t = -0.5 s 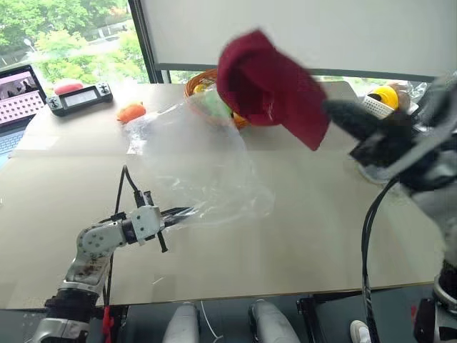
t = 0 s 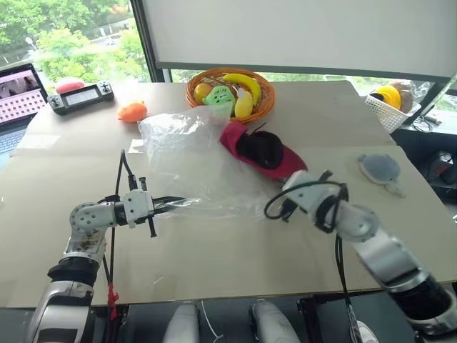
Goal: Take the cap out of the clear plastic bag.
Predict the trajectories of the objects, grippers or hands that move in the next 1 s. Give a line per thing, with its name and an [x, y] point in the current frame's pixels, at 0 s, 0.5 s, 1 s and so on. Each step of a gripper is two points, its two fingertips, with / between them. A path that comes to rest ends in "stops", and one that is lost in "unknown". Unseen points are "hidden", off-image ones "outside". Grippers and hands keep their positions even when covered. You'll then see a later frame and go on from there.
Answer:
red baseball cap: [263, 152] [258, 159] [256, 161]
clear plastic bag: [200, 164] [193, 165] [190, 165]
left gripper: [186, 199]/[185, 201] [190, 194]/[193, 216] [191, 193]/[196, 227]
right gripper: [283, 177]/[280, 180] [266, 190]/[257, 199] [266, 193]/[251, 209]

